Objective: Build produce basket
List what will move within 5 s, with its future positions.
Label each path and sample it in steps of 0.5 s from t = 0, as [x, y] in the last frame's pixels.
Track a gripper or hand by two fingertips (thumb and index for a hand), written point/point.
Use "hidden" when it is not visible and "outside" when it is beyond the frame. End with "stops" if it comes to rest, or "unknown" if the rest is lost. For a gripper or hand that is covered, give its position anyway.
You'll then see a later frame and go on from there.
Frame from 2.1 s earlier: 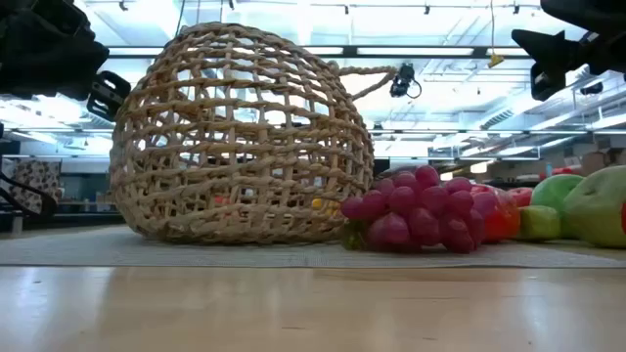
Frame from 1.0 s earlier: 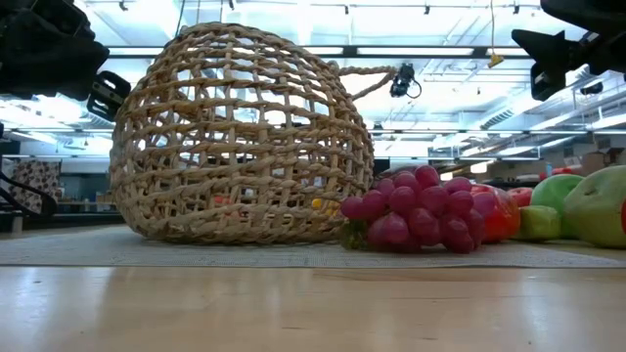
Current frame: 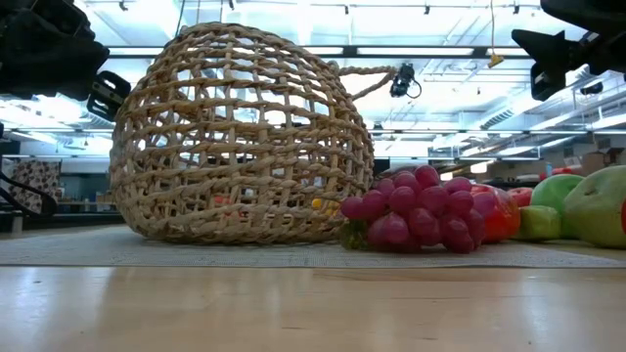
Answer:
robot's left gripper: [112, 54]/[106, 50] [108, 37]/[101, 33] outside outside [227, 15]/[227, 15] [248, 74]/[248, 74] [260, 115]/[260, 115] [253, 154]/[253, 154] [239, 169]/[240, 168] [218, 183]/[221, 182] [214, 173]/[220, 174]

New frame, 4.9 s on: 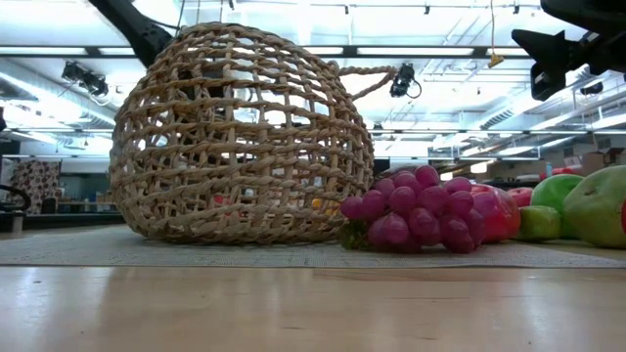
red apple: [221, 203] [221, 203] [221, 203] [223, 205] [229, 207] [240, 207] [245, 207] stops
red mango: [485, 214] [485, 214] [485, 214] [498, 214] [515, 214] stops
robot's left gripper: [216, 177]/[222, 177] [218, 167]/[221, 174] [224, 166]/[218, 178] [233, 176]/[230, 182] [235, 197]/[233, 209] [231, 209]/[228, 221] [233, 198]/[232, 212] [251, 179]/[251, 186] [255, 198]/[257, 201] [257, 200]/[259, 205] [254, 201]/[257, 207]

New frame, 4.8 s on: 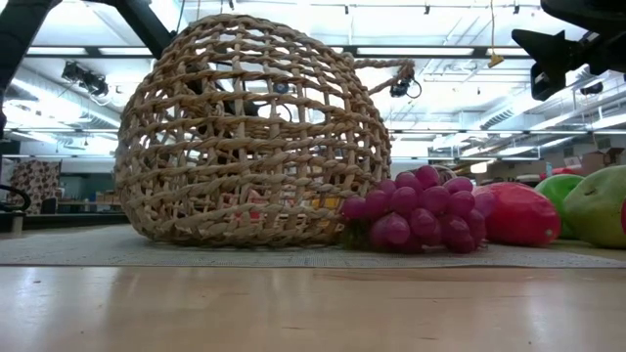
red apple: [246, 206] [246, 206] [246, 203] [247, 156] [256, 53] [270, 16] [283, 0] hidden [283, 0] stops
robot's left gripper: [254, 201]/[257, 206] [254, 202]/[257, 206] [255, 191]/[258, 195] [258, 133]/[263, 136] [258, 45]/[266, 33] outside outside outside outside outside outside

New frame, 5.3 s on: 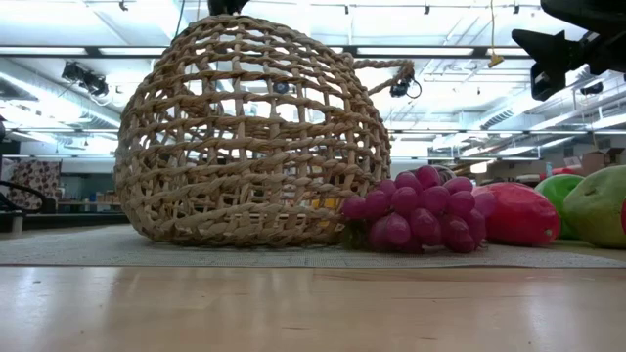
red apple: hidden hidden [320, 116] [288, 189] [252, 186] stops
robot's left gripper: outside outside outside outside [282, 4]/outside outside [290, 48]/[300, 24] [305, 100]/[318, 88] [314, 138]/[326, 133] [321, 155]/[328, 162] [337, 167]/[342, 175]

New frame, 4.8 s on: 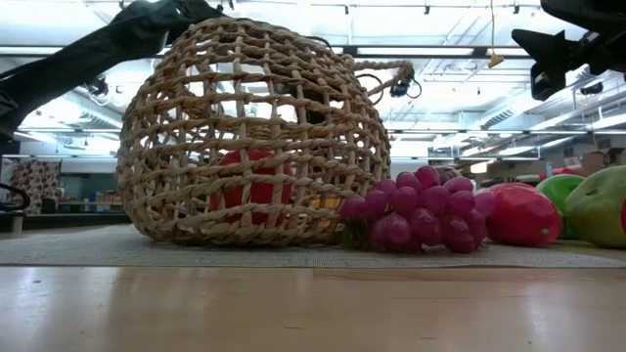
woven basket: [254, 136] [254, 136] [254, 136] [254, 136] [242, 132] [235, 130] stops
red apple: [251, 187] [251, 187] [251, 187] [251, 187] [238, 186] [230, 185] stops
yellow fruit: [326, 205] [326, 205] [326, 205] [326, 205] [326, 205] [326, 205] [326, 205] [326, 205] [328, 203] [333, 178] hidden
human hand: outside outside outside [166, 71]/[205, 24] [177, 41]/[215, 12] [194, 17]/[227, 4] [203, 20]/[234, 3] outside outside outside outside
robot's left gripper: [331, 167]/[333, 176] [342, 176]/[350, 180] [338, 190]/[345, 196] [330, 194]/[334, 198] [330, 193]/[331, 196] [329, 192]/[332, 197] [332, 192]/[336, 198] [332, 192]/[332, 198] [335, 184]/[335, 190] [348, 157]/[349, 157] [350, 114]/[351, 109]

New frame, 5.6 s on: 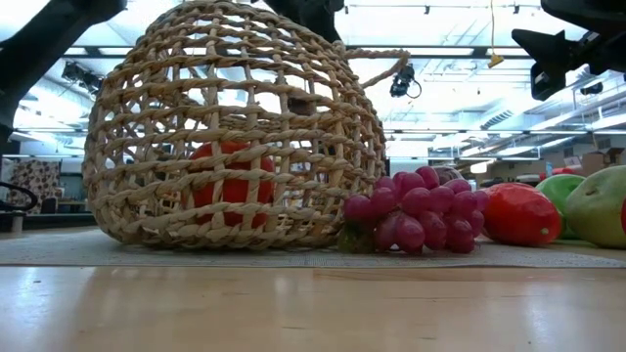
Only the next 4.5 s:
robot's left gripper: [346, 59]/[347, 52] [342, 57]/[343, 51] [332, 41]/[333, 35] outside outside outside outside [170, 3]/outside [173, 10]/outside [165, 1]/outside

